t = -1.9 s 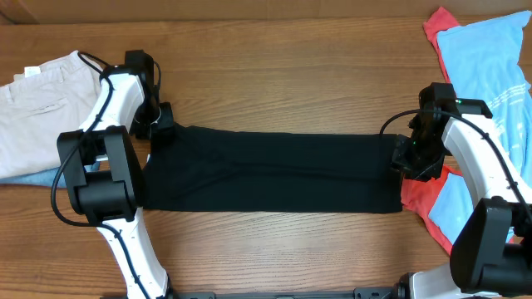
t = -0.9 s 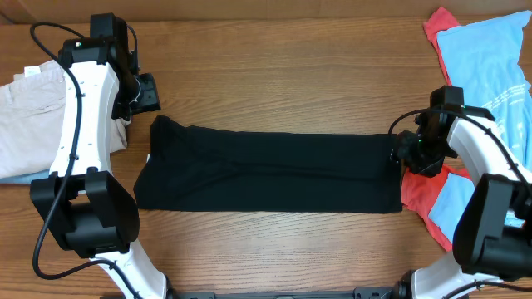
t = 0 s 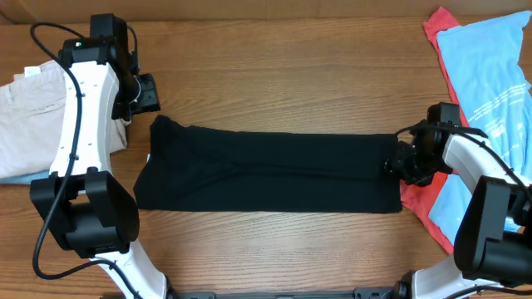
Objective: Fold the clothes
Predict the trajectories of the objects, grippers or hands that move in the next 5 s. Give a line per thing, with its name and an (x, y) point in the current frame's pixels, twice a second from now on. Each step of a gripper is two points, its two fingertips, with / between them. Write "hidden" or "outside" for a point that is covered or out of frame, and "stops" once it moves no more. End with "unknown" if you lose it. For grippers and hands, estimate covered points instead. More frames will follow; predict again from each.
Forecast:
robot's right gripper: (381, 166)/(398, 175) (377, 163)/(397, 173) (386, 165)/(415, 180) (385, 171)/(414, 184) (379, 171)/(409, 184) (383, 158)/(413, 172) (370, 163)/(399, 173) (373, 164)/(403, 176) (372, 163)/(394, 173) (370, 167)/(381, 172) (383, 167)/(384, 167)

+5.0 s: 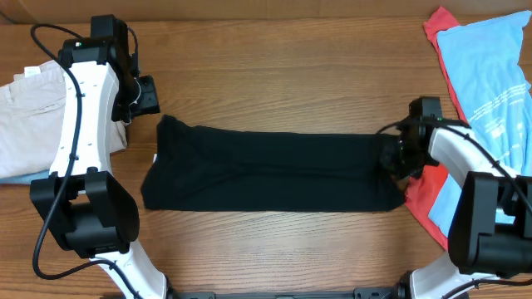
black shirt: (270, 170) (297, 162) (278, 164) (273, 163) (269, 163) (269, 163) (269, 163) (267, 163) (248, 165) (228, 167) (195, 156)
robot's left gripper: (134, 117)/(154, 112) (131, 118)/(151, 112) (131, 120)/(152, 114) (132, 120)/(152, 115) (132, 120)/(152, 114) (138, 125)/(162, 117) (171, 146)/(195, 139) (187, 158)/(210, 155) (207, 160)/(220, 159) (179, 171)/(180, 171) (138, 130)/(138, 130)
robot's right gripper: (383, 167)/(384, 167) (406, 135)/(407, 135) (351, 138)/(352, 138) (307, 147)/(313, 148) (282, 146)/(293, 145) (311, 139)/(327, 137) (334, 138)/(356, 139) stops

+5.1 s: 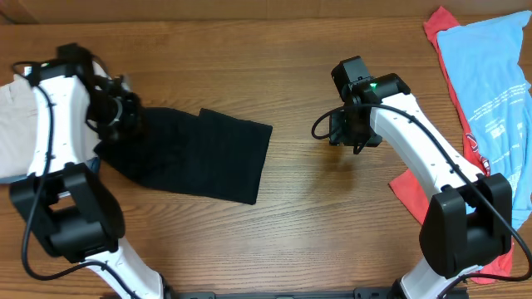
black shirt: (188, 154) (214, 158) (231, 160) (231, 160) (231, 160) (233, 161) stops
robot's left gripper: (151, 132)/(151, 132) (215, 138)/(215, 138) (230, 139)/(231, 139) (230, 137)/(231, 137) (230, 137)/(231, 137) (247, 141)/(247, 141) (252, 144)/(258, 144) (256, 150)/(270, 150) (260, 151)/(273, 151) (201, 124)/(215, 123) (224, 180)/(236, 179)
robot's right gripper: (337, 141)/(359, 141) (338, 142)/(360, 142) (336, 143)/(346, 143) (305, 148)/(305, 148) (283, 159)/(283, 159) stops

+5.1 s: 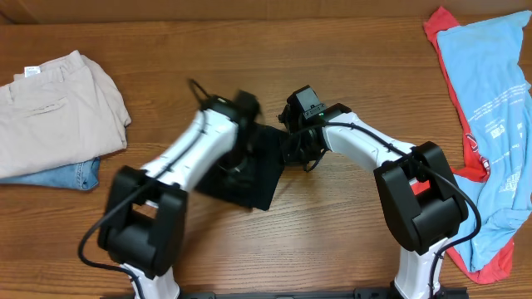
black shirt: (237, 161) (237, 161) (237, 161) (237, 161) (237, 161) (237, 161) (237, 161) (239, 162) (251, 158) (263, 154) (263, 154)
robot's left gripper: (235, 191)/(247, 192) (245, 198)/(254, 199) (182, 148)/(199, 145) (162, 144)/(179, 138) (162, 144)/(179, 138) (162, 144)/(179, 139) (162, 146)/(179, 140) (162, 146)/(179, 140) (162, 149)/(180, 143) (164, 142)/(183, 136) (164, 142)/(184, 136)
robot's right gripper: (282, 162)/(282, 162) (281, 162)/(282, 162) (285, 151)/(290, 151) (254, 148)/(261, 146) (251, 151)/(264, 149) (249, 148)/(263, 147) (253, 143)/(253, 143) (292, 146)/(292, 146) (317, 141)/(325, 142) (299, 160)/(314, 160) (281, 188)/(294, 186)

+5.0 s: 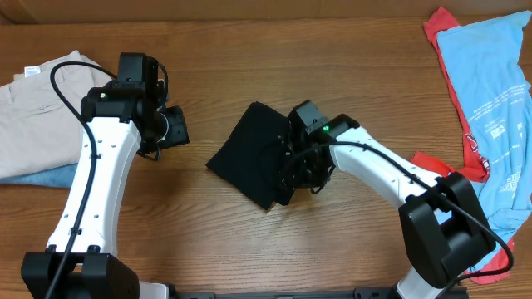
black shirt: (263, 154) (269, 161) (271, 164) (271, 164) (268, 166) (265, 167) (252, 179) (239, 189) (239, 189) (238, 190) (238, 195)
robot's left gripper: (164, 142)/(184, 136) (165, 143)/(184, 137) (165, 144)/(186, 138) (169, 136)/(194, 131) (210, 102)/(231, 104) (243, 123)/(260, 128) (207, 170)/(211, 170) (187, 158)/(211, 158) (197, 122)/(225, 123) (188, 154)/(215, 155) (181, 183)/(207, 184)
robot's right gripper: (281, 188)/(294, 186) (306, 199)/(306, 198) (316, 187)/(323, 187) (317, 166)/(325, 166) (307, 154)/(314, 154) (309, 159)/(316, 160) (317, 165)/(324, 165) (317, 171)/(325, 170) (285, 207)/(290, 205) (276, 230)/(279, 227) (297, 193)/(302, 191)

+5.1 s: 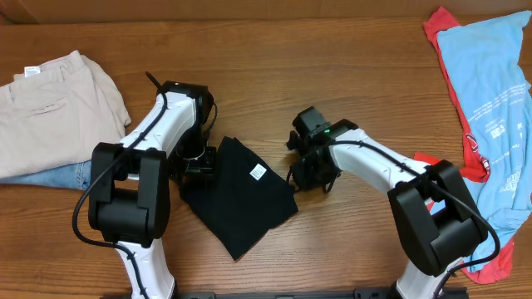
black shirt: (238, 196) (238, 196) (238, 196) (238, 196) (211, 173) (125, 123) (89, 109) (61, 112) (52, 113) (49, 114) (46, 115)
robot's left gripper: (182, 185)/(208, 186) (177, 146)/(214, 144) (205, 145)/(236, 149) (230, 162)/(230, 162) (194, 134)/(194, 134) (104, 92)/(105, 92) (47, 86)/(50, 85) outside/(2, 101) outside/(24, 104) (50, 74)/(97, 61) (141, 112)/(184, 108)
robot's right gripper: (301, 186)/(306, 184) (305, 181)/(310, 179) (306, 182)/(311, 180) (306, 182)/(311, 180) (331, 175)/(331, 175) (340, 169)/(340, 169) (340, 172)/(341, 171) (341, 172)/(342, 172) (340, 172)/(342, 172) (323, 157)/(346, 155) (309, 97)/(350, 96)

